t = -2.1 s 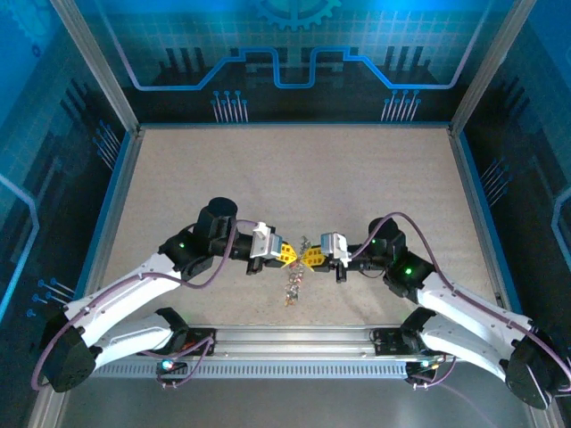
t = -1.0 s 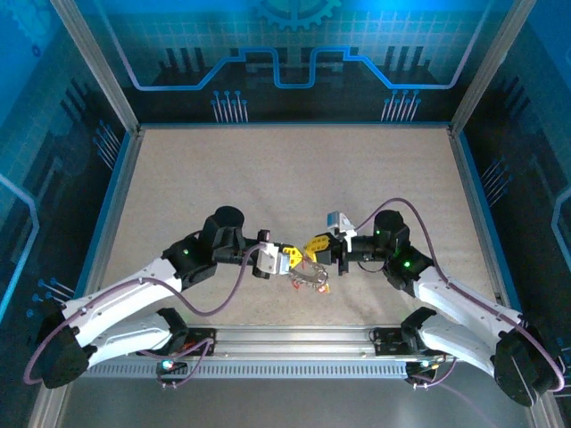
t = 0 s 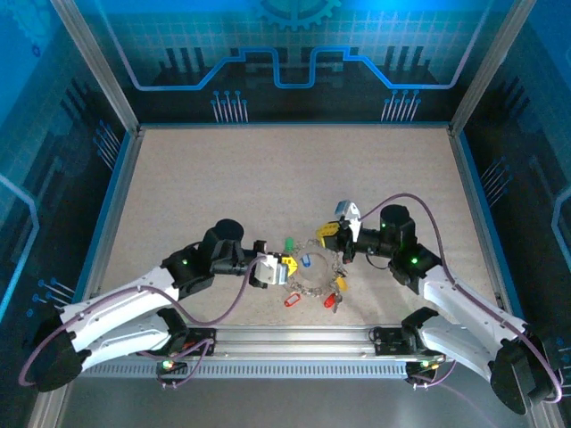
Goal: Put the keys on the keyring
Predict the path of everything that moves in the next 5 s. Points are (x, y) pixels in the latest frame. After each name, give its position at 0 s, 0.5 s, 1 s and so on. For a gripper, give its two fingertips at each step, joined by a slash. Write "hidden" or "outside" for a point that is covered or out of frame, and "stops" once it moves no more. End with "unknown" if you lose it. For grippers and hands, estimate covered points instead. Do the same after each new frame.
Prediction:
key with red tag: hidden (270, 259) (252, 253) (244, 250) (247, 251) (247, 254) (248, 253) (250, 250) (252, 248) stops
robot's left gripper: (296, 266)/(296, 266) (280, 261)/(280, 261) (248, 235)/(249, 235) (241, 244)/(241, 244) (245, 245)/(245, 245) (244, 249)/(244, 249) (244, 246)/(245, 246) (252, 244)/(253, 244) (257, 238)/(261, 241) (255, 224)/(263, 230) (248, 225)/(258, 232)
robot's right gripper: (317, 232)/(317, 232) (345, 215)/(359, 211) (342, 237)/(351, 224) (336, 253)/(336, 240) (331, 245)/(329, 234) (333, 251)/(331, 241) (332, 251)/(330, 241) (333, 245)/(330, 235) (332, 243)/(330, 233) (331, 244)/(328, 233) (328, 249)/(325, 239)

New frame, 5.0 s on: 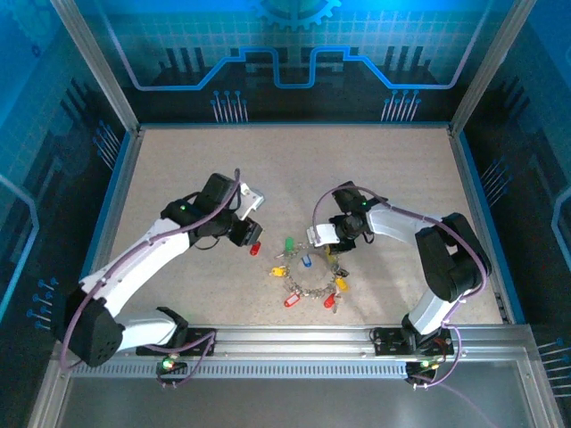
large metal keyring with tagged keys: (310, 270) (310, 270) (310, 270) (310, 270) (310, 270) (310, 270) (311, 270) (312, 272) (312, 269) (307, 263) (297, 261)
robot's left gripper: (248, 225)/(258, 232) (236, 236)/(250, 239) (231, 234)/(247, 233) (232, 240)/(248, 239) (234, 239)/(250, 238) (234, 239)/(250, 238) (235, 239)/(250, 238) (235, 241)/(250, 240) (240, 239)/(255, 238) (248, 223)/(257, 235) (262, 233)/(266, 246)
robot's right gripper: (328, 249)/(325, 239) (316, 231)/(316, 220) (310, 228)/(321, 228) (311, 241)/(320, 241) (309, 240)/(316, 240) (313, 241)/(318, 240) (314, 241)/(318, 241) (317, 240)/(318, 240) (320, 238)/(320, 238) (304, 226)/(304, 226) (292, 228)/(292, 228)

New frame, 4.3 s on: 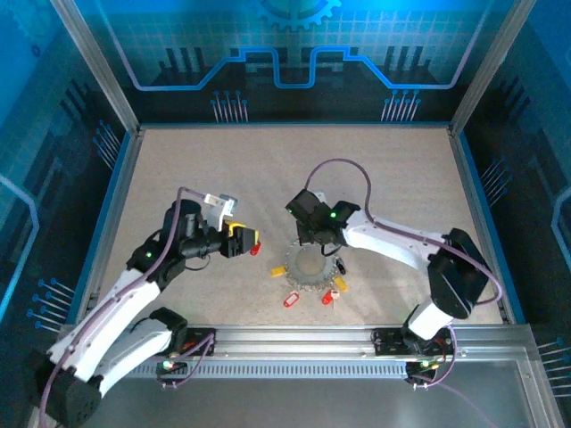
large metal keyring with tagged keys: (310, 264) (300, 262) (290, 259) (283, 262) (280, 268) (278, 267) (278, 269) (281, 271) (281, 271) (283, 273) (294, 283)
robot's left gripper: (245, 228)/(258, 233) (257, 229)/(263, 245) (268, 233)/(270, 245) (275, 246)/(275, 253) (277, 248)/(277, 256) (278, 252)/(278, 252) (276, 253)/(276, 254) (278, 256)/(278, 257) (280, 257)/(280, 258) (281, 256)/(281, 257) (273, 255)/(270, 284)
robot's right gripper: (313, 230)/(313, 230) (296, 225)/(296, 225) (287, 233)/(287, 233) (281, 238)/(281, 238) (279, 242)/(279, 242) (277, 247)/(277, 246) (290, 260)/(293, 244) (285, 263)/(287, 252) (283, 259)/(284, 252) (284, 257)/(284, 257) (298, 264)/(298, 264)

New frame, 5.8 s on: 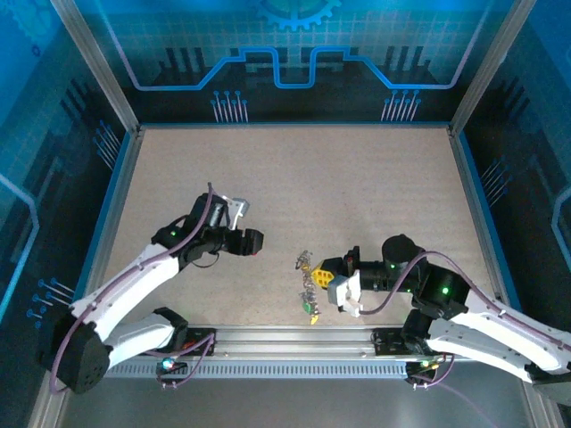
large metal keyring with tagged keys: (308, 285) (312, 276) (320, 271) (325, 269) (329, 267) (329, 268) (328, 269) (318, 274) (309, 278) (303, 278) (301, 282)
key with red tag: (253, 247) (253, 247) (253, 247) (253, 247) (253, 247) (253, 247) (255, 248) (272, 242) (285, 248) (288, 265) (291, 270)
robot's left gripper: (242, 236)/(261, 240) (247, 234)/(262, 235) (252, 232)/(261, 232) (254, 237)/(261, 237) (252, 238)/(261, 238) (255, 240)/(261, 240) (260, 241)/(260, 241) (273, 226)/(274, 226) (285, 243)/(285, 244) (289, 253)/(289, 253) (293, 260)/(293, 260)
robot's right gripper: (313, 273)/(312, 273) (323, 262)/(323, 262) (332, 254)/(332, 254) (336, 251)/(336, 251) (336, 251)/(336, 251) (337, 251)/(337, 251) (337, 253)/(337, 253) (326, 259)/(326, 259) (311, 264)/(311, 264) (308, 263)/(308, 263) (304, 266)/(304, 265)

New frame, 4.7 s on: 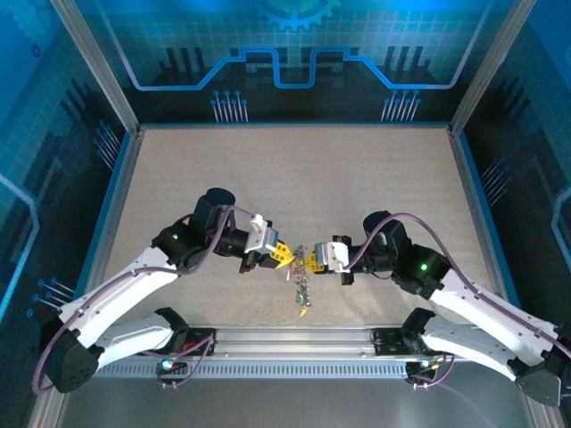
key with red tag: (289, 271) (292, 270) (295, 274) (294, 274) (294, 274) (294, 270) (288, 265) hidden (259, 271) (266, 265) (266, 265)
robot's left gripper: (291, 259)/(291, 259) (294, 261)/(294, 262) (295, 267)/(295, 268) (296, 267)/(296, 268) (293, 268)/(293, 268) (295, 266)/(295, 266) (268, 257)/(268, 257) (245, 267)/(245, 268) (255, 262)/(256, 262) (261, 255)/(263, 260) (267, 231)/(271, 242)

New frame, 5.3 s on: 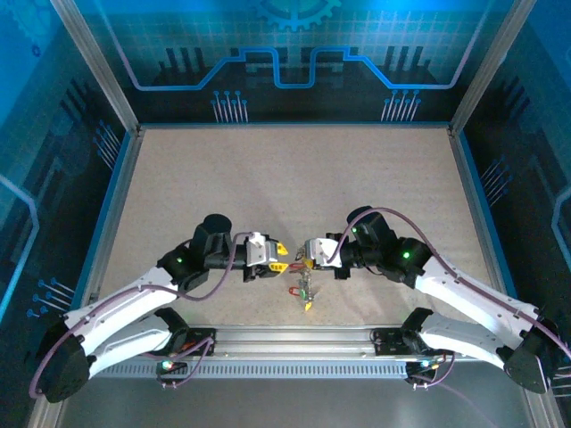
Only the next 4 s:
robot's left gripper: (287, 253)/(287, 265) (300, 256)/(300, 267) (304, 260)/(304, 267) (303, 263)/(303, 263) (301, 263)/(301, 263) (303, 264)/(303, 264) (303, 254)/(304, 268) (243, 216)/(266, 230) (230, 250)/(251, 248)

